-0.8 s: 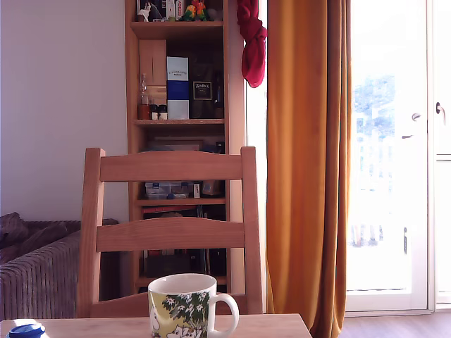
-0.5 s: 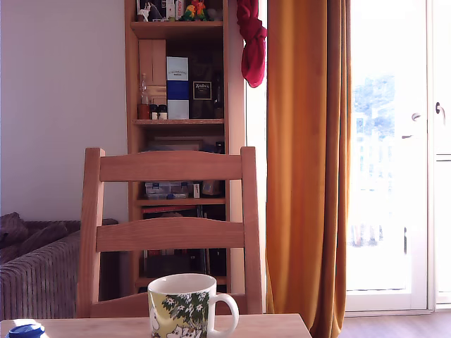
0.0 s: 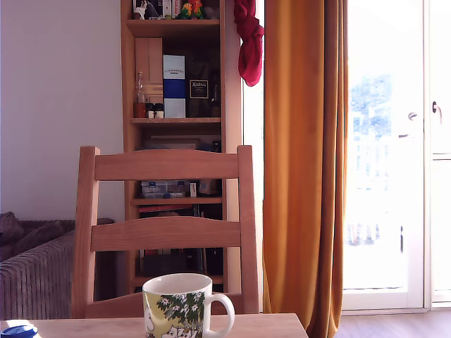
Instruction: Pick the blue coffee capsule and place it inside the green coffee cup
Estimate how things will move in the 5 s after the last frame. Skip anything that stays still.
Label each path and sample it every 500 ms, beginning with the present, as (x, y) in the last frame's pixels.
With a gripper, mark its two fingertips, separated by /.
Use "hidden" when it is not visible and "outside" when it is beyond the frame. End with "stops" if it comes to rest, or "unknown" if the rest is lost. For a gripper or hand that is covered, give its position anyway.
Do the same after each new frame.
blue coffee capsule: (19, 335) (15, 336) (15, 336) (15, 336) (15, 336) (15, 336) (26, 332) (101, 272) (151, 251) (159, 265) hidden
black robot gripper: outside outside outside outside (0, 337)/(37, 330) (5, 337)/(32, 335) (21, 337)/(42, 332) (89, 272)/(115, 263) (138, 251)/(163, 240) (146, 260)/(172, 249) (147, 263)/(170, 254)

